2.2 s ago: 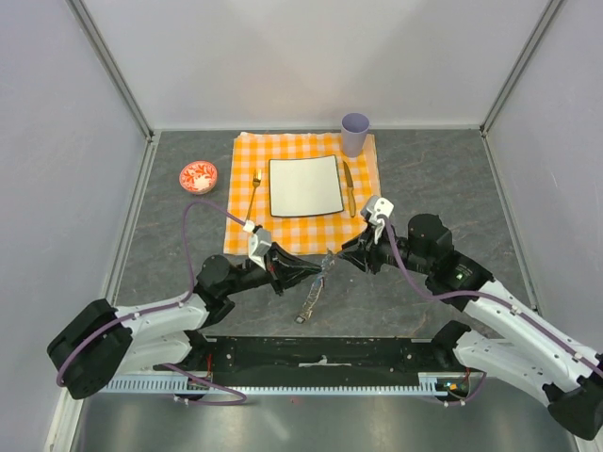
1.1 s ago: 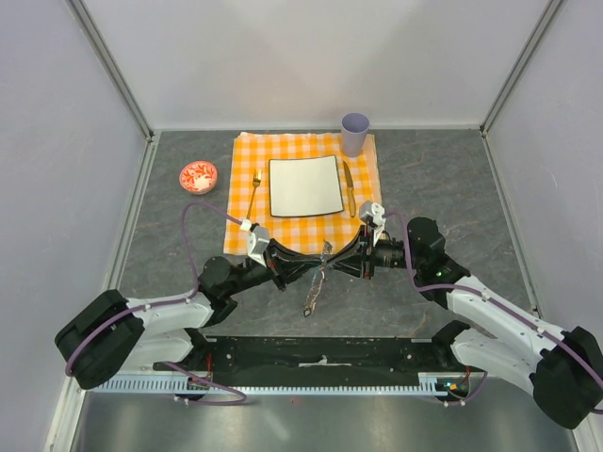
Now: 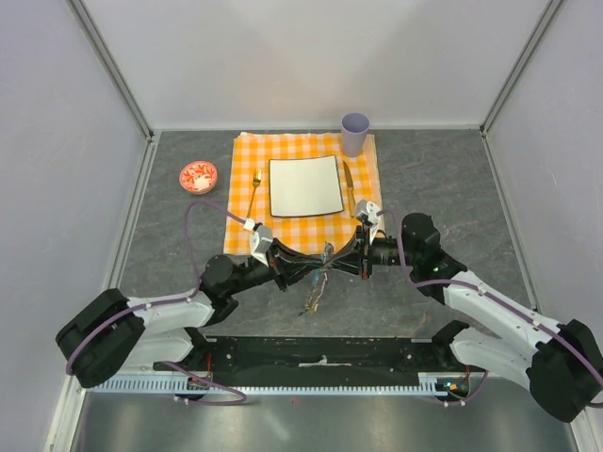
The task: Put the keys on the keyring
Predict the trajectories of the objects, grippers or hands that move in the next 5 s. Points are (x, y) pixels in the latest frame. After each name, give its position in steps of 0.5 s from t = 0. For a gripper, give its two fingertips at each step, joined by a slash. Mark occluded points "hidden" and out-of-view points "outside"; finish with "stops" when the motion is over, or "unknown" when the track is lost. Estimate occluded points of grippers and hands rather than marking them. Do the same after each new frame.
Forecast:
large metal keyring with tagged keys: (321, 271) (334, 265) (333, 265) (333, 263) (335, 267) (329, 278) (325, 280) (329, 269) (328, 264) stops
robot's left gripper: (322, 261)/(322, 261) (307, 254)/(311, 264) (301, 255)/(306, 269) (310, 264)/(314, 279) (323, 262)/(325, 274) (327, 263)/(328, 273) (330, 268)/(330, 268) (326, 261)/(326, 261) (326, 254)/(326, 254) stops
robot's right gripper: (325, 263)/(325, 263) (330, 249)/(330, 249) (348, 242)/(348, 242) (335, 256)/(335, 256) (329, 261)/(329, 261) (327, 262)/(327, 262) (329, 263)/(329, 263) (337, 258)/(340, 246) (330, 261)/(333, 250) (330, 252)/(330, 252) (327, 260)/(327, 260)

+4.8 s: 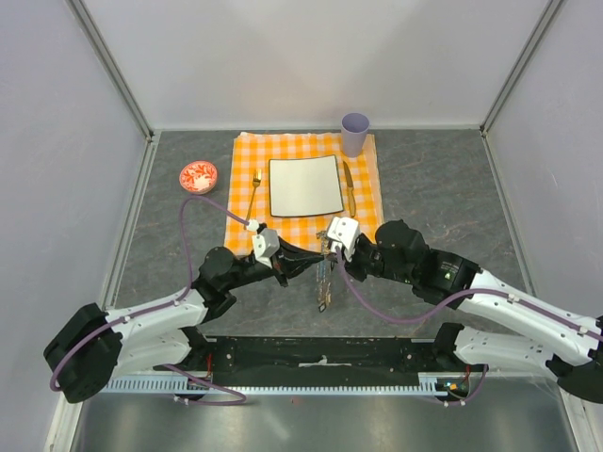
robot's right gripper: (328, 256)/(328, 256) (329, 258)/(329, 258) (332, 264)/(334, 261) (327, 258)/(330, 252) (327, 257)/(327, 257) (320, 268)/(320, 268) (335, 254)/(338, 248) (333, 261)/(335, 256) (328, 265)/(329, 260) (325, 267)/(325, 263) (325, 266)/(325, 266)

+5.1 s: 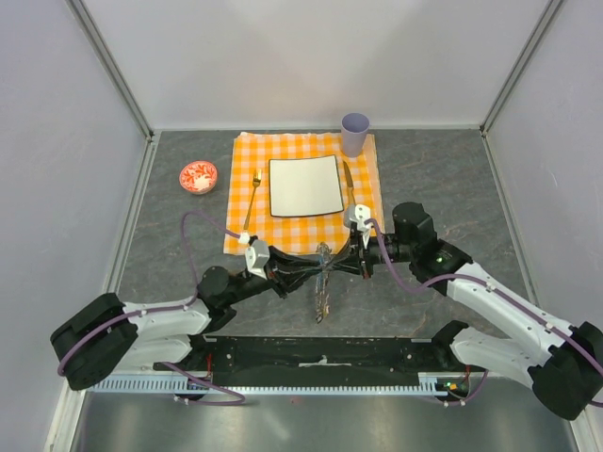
large metal keyring with tagged keys: (323, 276) (333, 253) (334, 259) (329, 273) (330, 277) (327, 274) (327, 277) (329, 277) (330, 279) (330, 279) (327, 267)
robot's left gripper: (320, 263)/(322, 267) (298, 244)/(305, 257) (295, 251)/(302, 264) (297, 257)/(304, 271) (317, 262)/(320, 275) (327, 261)/(328, 271) (326, 262)/(328, 272) (328, 267)/(328, 267) (329, 269)/(330, 271) (328, 265)/(328, 265) (325, 252)/(325, 252)
robot's right gripper: (327, 265)/(327, 265) (329, 244)/(329, 244) (334, 245)/(334, 245) (324, 254)/(324, 254) (327, 263)/(327, 263) (328, 264)/(328, 264) (330, 264)/(330, 264) (330, 264)/(330, 264) (330, 266)/(330, 266) (328, 266)/(328, 260) (328, 261)/(331, 251)

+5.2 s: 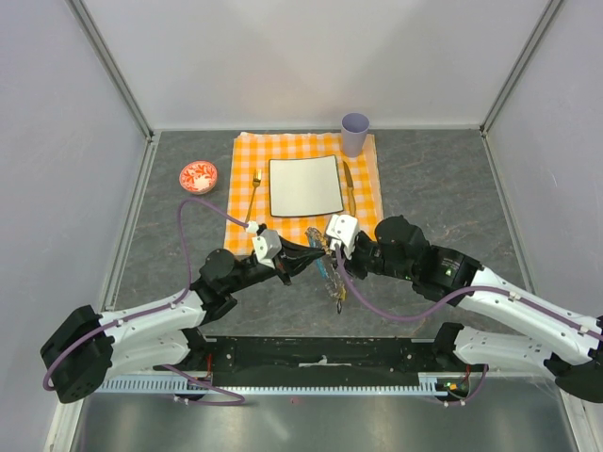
large metal keyring with tagged keys: (326, 261) (326, 261) (317, 267) (317, 273) (329, 278) (336, 281) (334, 281) (337, 280) (342, 278) stops
robot's left gripper: (325, 251)/(325, 251) (325, 250)/(325, 250) (325, 256)/(325, 256) (325, 254)/(325, 254) (322, 254)/(322, 254) (298, 273)/(306, 282) (293, 291)/(301, 298) (303, 292)/(311, 299) (316, 286)/(324, 293) (320, 278)/(327, 283) (327, 284)/(334, 288)
robot's right gripper: (327, 257)/(330, 250) (331, 249)/(331, 249) (327, 260)/(327, 260) (321, 265)/(323, 263) (337, 260)/(342, 250) (333, 284)/(338, 275) (322, 288)/(328, 282) (333, 280)/(333, 280) (340, 281)/(340, 281) stops

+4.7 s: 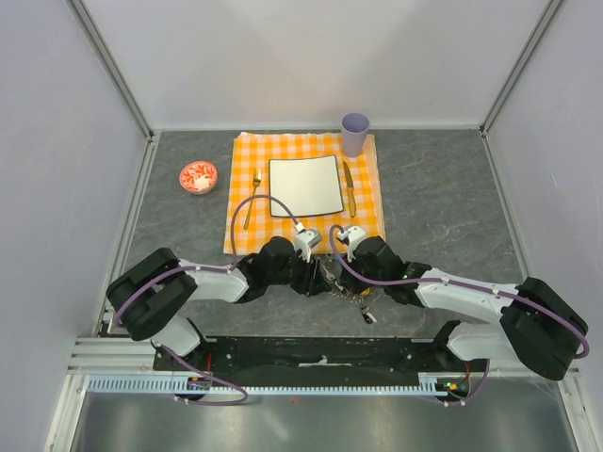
robot's left gripper: (324, 283)/(331, 288) (329, 284)/(333, 286) (324, 282)/(325, 283) (319, 279)/(322, 281) (322, 280)/(326, 283) (324, 281)/(328, 284) (324, 284)/(326, 285) (323, 283)/(323, 283) (318, 278)/(318, 278) (315, 274)/(315, 274) (317, 272)/(317, 272)
robot's right gripper: (339, 281)/(339, 281) (339, 280)/(339, 280) (338, 279)/(338, 279) (337, 282)/(338, 282) (337, 283)/(338, 282) (338, 283)/(338, 282) (338, 283)/(338, 282) (339, 279)/(339, 279) (339, 277)/(339, 277) (337, 278)/(337, 278) (334, 275)/(339, 268)

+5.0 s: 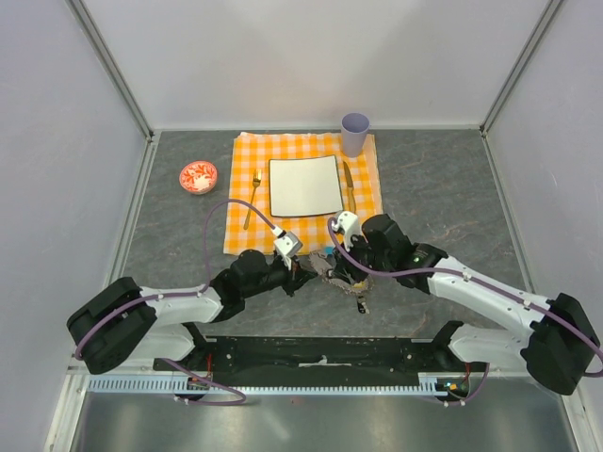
robot's left gripper: (317, 272)/(317, 272) (314, 274)/(314, 274) (315, 271)/(315, 271) (310, 269)/(314, 273) (306, 279)/(313, 284) (313, 281)/(317, 282) (309, 282)/(313, 284) (310, 286)/(311, 286) (310, 284)/(310, 284) (313, 279)/(313, 279) (313, 278)/(313, 278)
robot's right gripper: (333, 274)/(338, 266) (320, 266)/(324, 259) (323, 276)/(327, 270) (328, 272)/(333, 266) (332, 268)/(337, 262) (334, 270)/(340, 265) (334, 271)/(340, 265) (333, 271)/(339, 265) (323, 277)/(328, 270) (316, 277)/(324, 267) (317, 276)/(319, 273)

